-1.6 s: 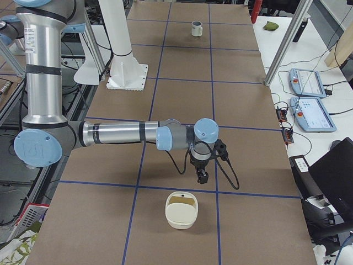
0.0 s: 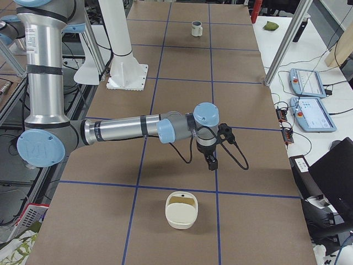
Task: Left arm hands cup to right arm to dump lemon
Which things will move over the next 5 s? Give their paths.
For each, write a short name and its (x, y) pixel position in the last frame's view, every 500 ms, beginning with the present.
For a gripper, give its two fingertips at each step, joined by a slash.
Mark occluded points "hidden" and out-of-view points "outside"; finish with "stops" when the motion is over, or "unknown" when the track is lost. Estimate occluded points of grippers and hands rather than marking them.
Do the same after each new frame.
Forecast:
white mug: (197, 29) (197, 29) (197, 29) (197, 29) (197, 29) (197, 29) (197, 29) (203, 27) (208, 26) (220, 25) (228, 27)
robot's left gripper: outside outside (206, 4)/(202, 7) (202, 13)/(200, 17) (199, 17)/(197, 22) (198, 21)/(197, 24) (197, 23)/(197, 23) (198, 21)/(198, 21) (207, 19)/(207, 19) (218, 17)/(218, 17) (227, 22)/(227, 22)
robot's right gripper: (205, 149)/(214, 165) (215, 132)/(226, 145) (214, 117)/(224, 129) (214, 114)/(224, 125) (214, 113)/(224, 125) (214, 113)/(224, 125) (214, 113)/(224, 125) (216, 106)/(227, 117) (221, 92)/(233, 101) (226, 76)/(237, 83) (220, 61)/(229, 65)

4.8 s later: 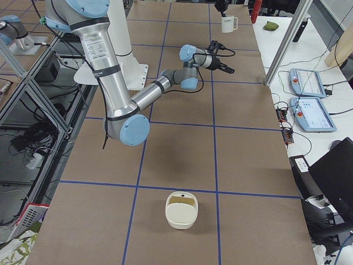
white mug: (228, 24) (227, 31) (227, 38) (226, 45) (223, 48) (219, 50) (218, 50) stops
robot's left gripper: (224, 19)/(224, 19) (228, 29)/(228, 29) (223, 37)/(224, 37) (218, 41)/(219, 41) (215, 43)/(216, 43) (213, 45)/(213, 44) (211, 45)/(211, 45) stops
robot's right gripper: (223, 66)/(233, 71) (216, 55)/(224, 59) (214, 52)/(221, 55) stops

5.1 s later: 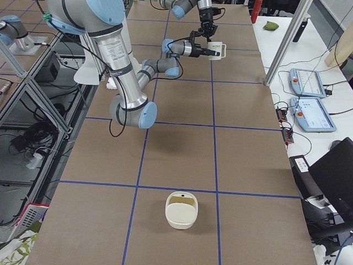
white mug: (216, 51) (216, 50) (216, 48) (220, 47) (222, 52) (222, 63) (219, 76) (211, 94) (203, 123) (196, 153) (190, 165)
yellow-green lemon: hidden hidden hidden hidden hidden hidden hidden (208, 95) (201, 122) (194, 151) hidden
robot's left gripper: (209, 45)/(210, 45) (206, 43)/(210, 43) (204, 32)/(213, 31) (210, 24)/(216, 25) (211, 14)/(212, 18) (214, 3)/(212, 8) (214, 1)/(211, 6) stops
robot's right gripper: (213, 54)/(220, 54) (213, 53)/(219, 54) (213, 51)/(219, 53) (218, 47)/(223, 52) (222, 51)/(227, 58) (222, 62)/(228, 70) (216, 78)/(220, 89) (207, 101)/(210, 115) (203, 126)/(204, 143) (197, 146)/(196, 164) (191, 155)/(189, 169)

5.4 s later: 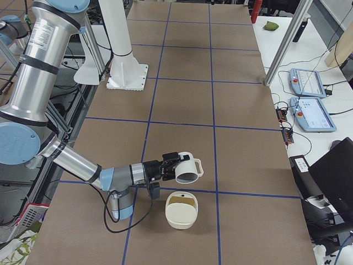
white mug: (187, 168) (185, 170) (184, 173) (184, 175) (186, 177) (187, 170) (190, 163) (197, 154) (205, 144) (215, 132) (225, 118)
robot's right gripper: (190, 158)/(188, 169) (191, 163)/(188, 170) (188, 167)/(186, 169) (189, 173)/(187, 169) (190, 176)/(189, 168) (191, 173)/(190, 166) (192, 156)/(190, 158) (195, 142)/(195, 154) (204, 136)/(204, 154) (211, 132)/(214, 150) (221, 118)/(229, 130)

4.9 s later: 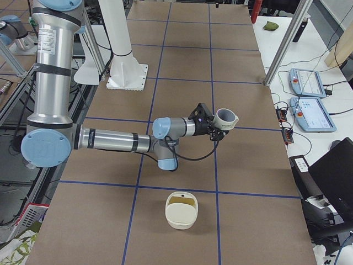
white mug: (225, 120) (226, 101) (227, 81) (225, 69) (223, 64) (221, 62) (219, 59) (219, 57) stops
robot's left gripper: (219, 3)/(217, 8) (216, 14)/(217, 18) (214, 24)/(215, 28) (217, 35)/(220, 38) (216, 39)/(219, 42) (214, 43)/(219, 45) (215, 47)/(221, 49) (213, 49)/(219, 50) (214, 51)/(217, 52) stops
robot's right gripper: (219, 120)/(227, 133) (228, 97)/(237, 107) (223, 79)/(229, 86) (223, 68)/(228, 73) (220, 67)/(226, 68) (217, 66)/(224, 65) (217, 62)/(223, 62) (217, 60)/(223, 61) stops

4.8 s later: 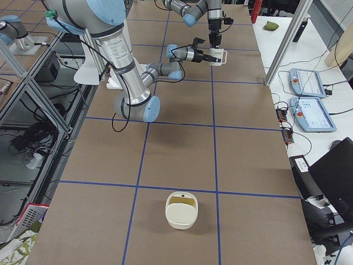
white mug: (217, 57) (217, 57) (217, 57) (217, 57) (217, 57) (217, 57) (218, 57) (218, 57) (219, 56) (221, 55) (221, 50)
robot's left gripper: (214, 52)/(216, 53) (214, 52)/(216, 53) (214, 52)/(216, 53) (214, 52)/(216, 53) (215, 53)/(215, 53) (215, 53)/(215, 53) (215, 53)/(215, 53) (216, 52)/(216, 52) (217, 52)/(217, 52) (218, 50)/(219, 50) (220, 47)/(220, 47)
robot's right gripper: (215, 59)/(221, 61) (215, 59)/(221, 60) (215, 59)/(221, 61) (215, 59)/(221, 61) (215, 59)/(221, 61) (214, 60)/(220, 62) (207, 60)/(213, 62) (201, 55)/(207, 57) (209, 60)/(215, 64) (225, 76)/(232, 82) (236, 91)/(243, 101)

